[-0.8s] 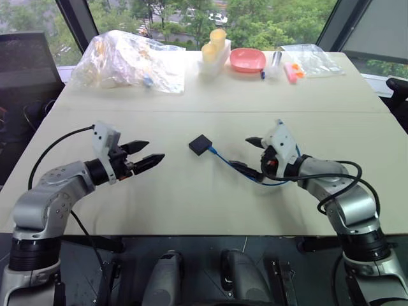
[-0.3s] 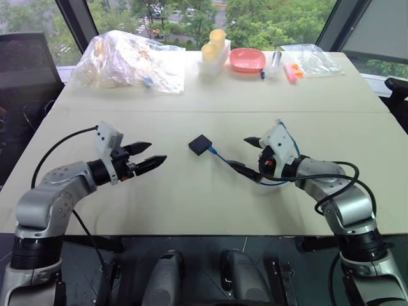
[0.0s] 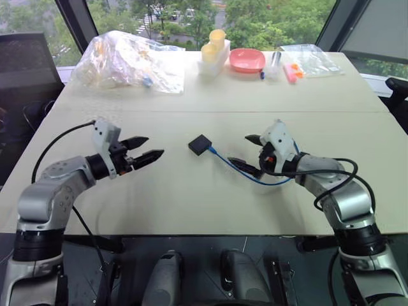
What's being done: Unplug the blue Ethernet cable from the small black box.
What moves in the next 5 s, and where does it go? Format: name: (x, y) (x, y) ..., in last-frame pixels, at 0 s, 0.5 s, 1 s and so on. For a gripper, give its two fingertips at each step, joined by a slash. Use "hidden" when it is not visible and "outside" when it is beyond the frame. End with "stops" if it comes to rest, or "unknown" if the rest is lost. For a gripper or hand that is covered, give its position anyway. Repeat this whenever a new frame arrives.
small black box: (200, 145) (200, 145) (200, 145) (198, 140) (195, 104) (191, 88) (184, 91) (184, 98) (189, 100) (192, 102) (192, 103)
blue Ethernet cable: (265, 162) (265, 162) (265, 162) (266, 158) (269, 131) (268, 119) (259, 119) (252, 121) (255, 119) stops
left gripper: (149, 138)/(164, 150) (149, 138)/(157, 155) (143, 129)/(149, 149) (155, 117)/(164, 133) (171, 86)/(181, 96) (180, 77)/(190, 83) (179, 80)/(185, 85) (182, 87)/(187, 91) (186, 89)/(190, 92) stops
right gripper: (244, 137)/(227, 158) (225, 135)/(211, 155) (214, 141)/(200, 159) (214, 140)/(209, 145) (212, 99)/(210, 103) (214, 85)/(210, 93) (221, 99)/(209, 111) (215, 115)/(200, 122) (212, 102)/(205, 105) (210, 95)/(206, 95) (209, 94)/(205, 95)

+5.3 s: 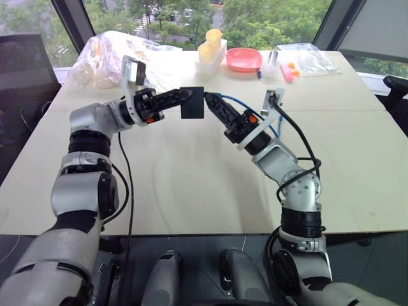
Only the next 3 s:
small black box: (192, 103) (191, 108) (194, 112) (197, 117) (198, 122) (194, 128) (191, 135)
blue Ethernet cable: (256, 119) (257, 124) (267, 128) (280, 134) (287, 142) (283, 149) (278, 156)
left gripper: (188, 91)/(193, 92) (187, 98)/(191, 99) (192, 102)/(197, 103) (197, 107)/(202, 110) (199, 112)/(205, 116) (196, 112)/(206, 118) (193, 112)/(206, 121)
right gripper: (208, 93)/(204, 93) (206, 96)/(203, 96) (219, 105)/(216, 106) (234, 118)/(232, 120) (241, 128)/(238, 130) (238, 128)/(231, 129) (235, 129)/(224, 128)

